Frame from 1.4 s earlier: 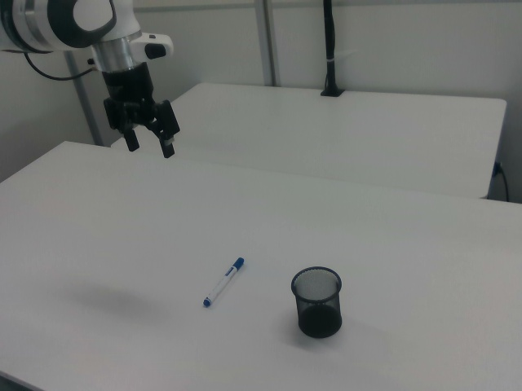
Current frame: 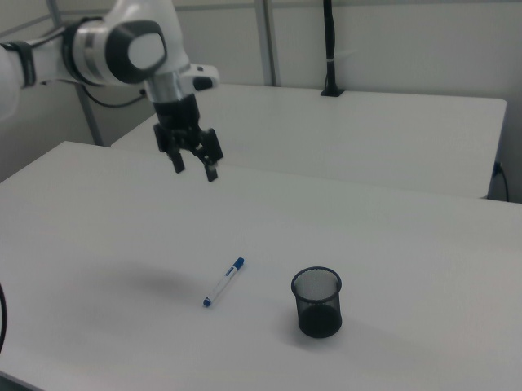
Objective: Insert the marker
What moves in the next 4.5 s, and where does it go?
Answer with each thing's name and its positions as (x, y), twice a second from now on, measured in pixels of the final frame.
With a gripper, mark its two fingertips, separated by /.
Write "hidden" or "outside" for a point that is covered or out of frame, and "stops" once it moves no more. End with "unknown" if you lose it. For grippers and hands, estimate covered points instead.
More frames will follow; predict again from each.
blue and white marker: (224, 282) (224, 282) (224, 282) (225, 282) (246, 259) (272, 232) (296, 237) (318, 262) (324, 276) (324, 288)
gripper: (212, 179)/(183, 171) (243, 224)/(214, 216) (246, 262)/(228, 258) (243, 270)/(236, 268) (247, 261)/(241, 259) (283, 211)/(277, 210) (335, 213)/(329, 211) (339, 239)/(331, 236) (341, 235)/(314, 227) (256, 193)/(224, 189)

